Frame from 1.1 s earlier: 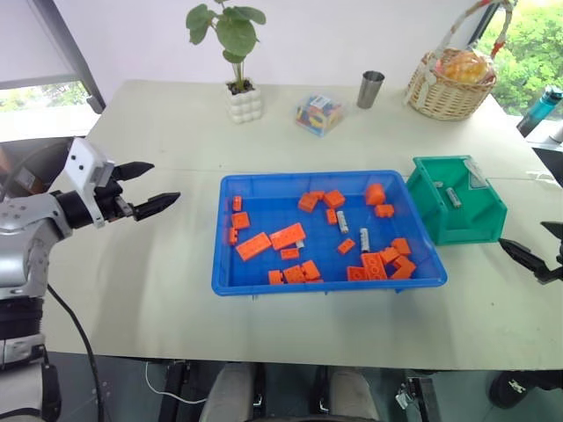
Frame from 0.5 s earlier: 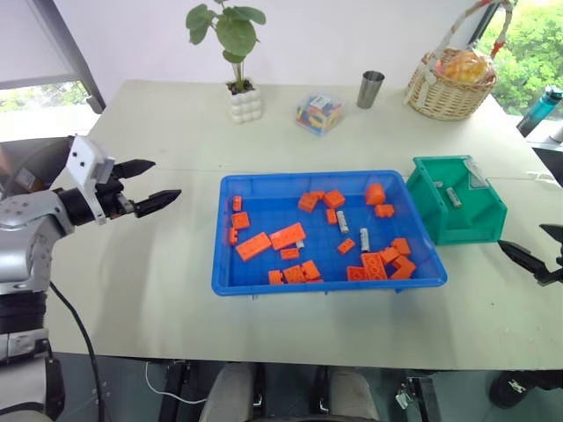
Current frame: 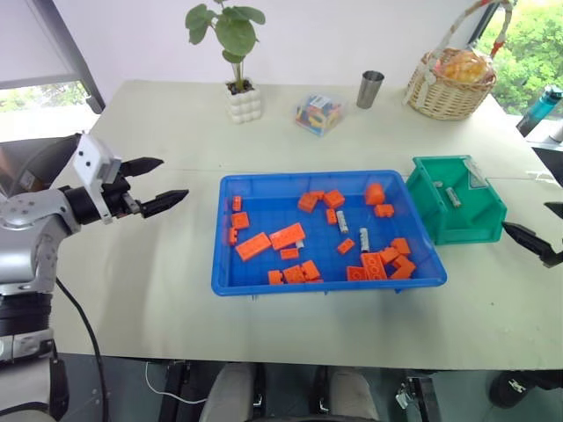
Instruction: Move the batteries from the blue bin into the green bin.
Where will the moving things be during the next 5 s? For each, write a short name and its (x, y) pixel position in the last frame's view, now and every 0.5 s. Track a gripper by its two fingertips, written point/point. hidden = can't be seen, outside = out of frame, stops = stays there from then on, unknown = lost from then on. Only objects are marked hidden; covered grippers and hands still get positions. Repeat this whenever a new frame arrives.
grey battery: (298, 239) (298, 239) (296, 239) (291, 237) (289, 227) (316, 211) (431, 169) (449, 207) hidden hidden hidden
grey battery: (342, 222) (342, 222) (340, 221) (336, 221) (336, 221) (336, 220) (337, 220) (337, 220) (340, 221) (340, 221) (353, 193)
long orange brick: (287, 236) (286, 236) (285, 236) (277, 233) (259, 223) (258, 222) (259, 222) stops
small orange brick: (289, 253) (289, 253) (288, 253) (283, 251) (281, 238) (282, 239) stops
small orange brick: (332, 216) (331, 216) (330, 215) hidden hidden hidden (326, 215) (327, 215) (330, 215) (330, 215) (309, 222)
left gripper: (165, 161)/(189, 191) (203, 179)/(219, 216) (240, 196)/(246, 240) (241, 199)/(247, 243) (242, 199)/(249, 242) (245, 193)/(252, 236) (251, 186)/(259, 228) (260, 183)/(267, 225) (259, 186)/(266, 228) (259, 184)/(267, 226) (255, 191)/(266, 231)
right gripper: (543, 204)/(501, 222) (426, 199)/(406, 229) (305, 200)/(307, 239) (277, 214)/(285, 246) (278, 218)/(285, 240) (308, 202)/(310, 224) (433, 151)/(413, 170) (446, 166)/(421, 183) (360, 189)/(337, 216) (347, 212)/(335, 228) (364, 193)/(354, 202)

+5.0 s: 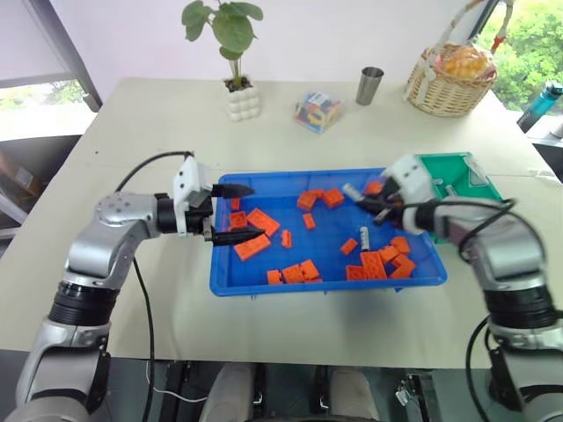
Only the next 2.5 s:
grey battery: (353, 193) (461, 163) (453, 205) stops
grey battery: (364, 238) (362, 237) (364, 238) (364, 238) (364, 239) (388, 200)
right gripper: (364, 193)/(354, 202) (470, 162)/(459, 173) (430, 170)/(406, 185) (377, 227)/(359, 241) (370, 231)/(355, 242) (392, 191)/(380, 198)

